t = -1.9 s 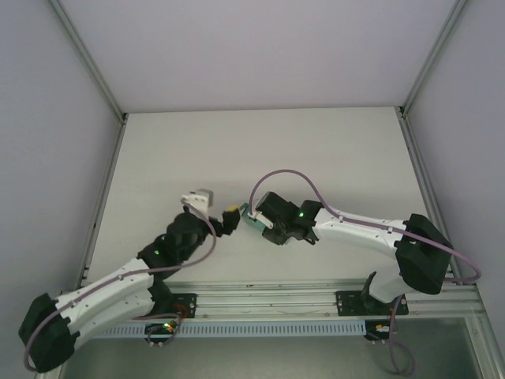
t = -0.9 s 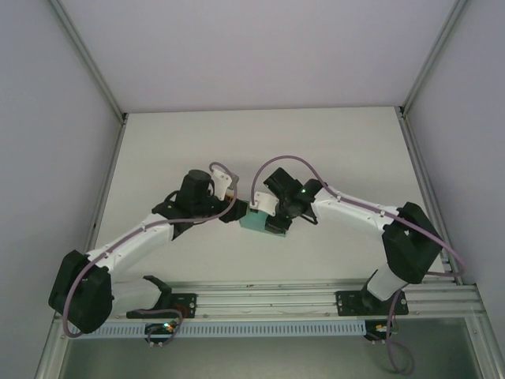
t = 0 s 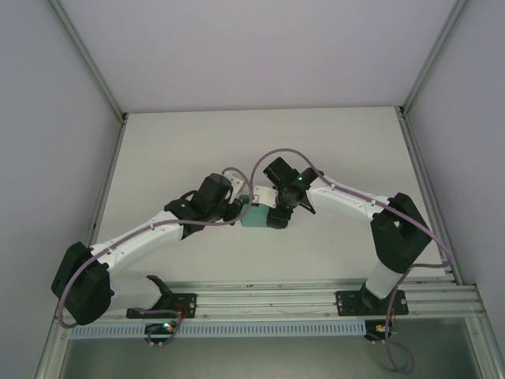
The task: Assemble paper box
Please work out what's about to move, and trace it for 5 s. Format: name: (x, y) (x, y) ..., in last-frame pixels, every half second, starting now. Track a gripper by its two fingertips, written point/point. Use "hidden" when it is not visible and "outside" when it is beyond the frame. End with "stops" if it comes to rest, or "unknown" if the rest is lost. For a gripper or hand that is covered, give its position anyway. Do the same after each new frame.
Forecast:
teal paper box: (264, 212) (265, 214) (266, 215) (266, 219) (265, 224) (264, 226) (266, 224) (264, 216) (261, 207) (258, 200) (255, 194)
robot's left gripper: (238, 201)/(238, 201) (239, 202)/(239, 202) (240, 203)/(240, 203) (241, 204)/(241, 204) (243, 209)/(246, 210) (222, 205)/(250, 217) (234, 229)/(256, 236) (244, 209)/(259, 212) (250, 210)/(262, 212) (256, 210)/(267, 212) (265, 207)/(274, 209)
robot's right gripper: (269, 219)/(272, 199) (267, 205)/(281, 180) (285, 205)/(296, 197) (290, 204)/(290, 204) (289, 210)/(289, 210) (287, 210)/(287, 210) (287, 210)/(287, 210) (290, 208)/(290, 208) (284, 206)/(284, 206) (280, 199)/(280, 199) (277, 188)/(277, 188)

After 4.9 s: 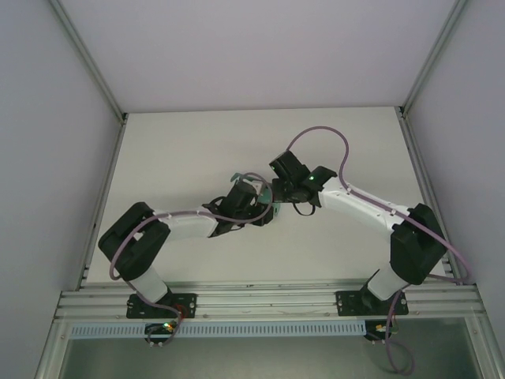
teal paper box: (256, 195) (253, 189) (252, 185) (252, 183) (252, 185) (252, 185) (253, 186) (256, 187) (258, 189) (258, 192) (259, 195)
robot's left gripper: (264, 208)/(273, 210) (269, 206)/(276, 208) (269, 205)/(276, 206) (268, 203)/(275, 204) (213, 175)/(235, 175) (228, 172)/(240, 171) (234, 172)/(241, 172) (235, 177)/(242, 178) (237, 180)/(245, 181) (236, 180)/(244, 181) (234, 183)/(245, 184)
robot's right gripper: (277, 190)/(277, 190) (275, 188)/(275, 188) (275, 183)/(275, 183) (274, 180)/(274, 180) (273, 180)/(273, 180) (272, 179)/(272, 179) (272, 178)/(272, 178) (275, 177)/(275, 177) (279, 176)/(279, 176) (279, 184)/(279, 184) (280, 190)/(280, 190)

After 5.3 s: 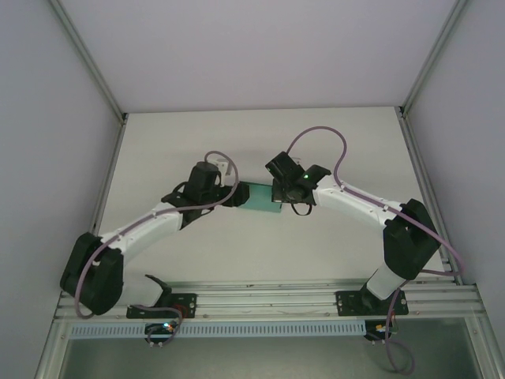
robot's left gripper: (227, 185)/(247, 188) (220, 184)/(236, 188) (224, 186)/(233, 189) (229, 181)/(233, 183) (233, 184)/(233, 184) (232, 189)/(232, 189) (233, 190)/(233, 190) (232, 190)/(232, 190) (232, 189)/(232, 189) (234, 201)/(234, 201) (237, 198)/(237, 198)
robot's right gripper: (282, 190)/(282, 190) (279, 189)/(279, 189) (278, 188)/(278, 188) (276, 188)/(276, 188) (278, 187)/(278, 187) (276, 189)/(276, 189) (277, 191)/(277, 191) (275, 191)/(275, 191) (274, 191)/(274, 191) (276, 191)/(276, 191) (271, 186)/(288, 182)

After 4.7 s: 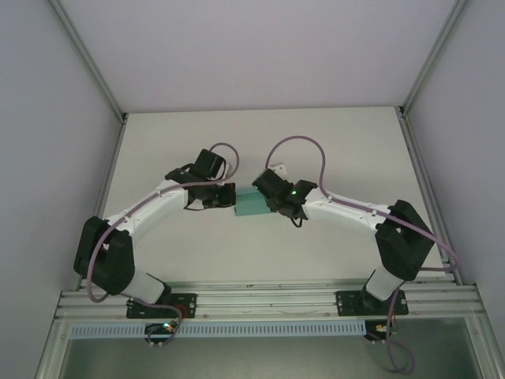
teal paper box: (257, 201) (259, 199) (261, 198) (261, 198) (261, 196) (263, 196) (265, 196) (267, 194) (269, 190) (273, 196) (275, 199)
robot's left gripper: (234, 200)/(234, 200) (237, 198)/(237, 198) (237, 198)/(241, 199) (226, 191)/(243, 191) (234, 195)/(241, 194) (239, 190)/(241, 189) (239, 189)/(245, 189) (237, 191)/(246, 191) (233, 191)/(245, 190) (187, 179)/(213, 176) (181, 192)/(208, 188)
robot's right gripper: (275, 193)/(281, 191) (269, 177)/(286, 174) (277, 183)/(282, 183) (277, 182)/(281, 183) (277, 182)/(282, 182) (280, 181)/(283, 181) (264, 177)/(286, 164) (260, 197)/(267, 171) (265, 191)/(267, 181) (272, 198)/(273, 184) (275, 212)/(279, 185)

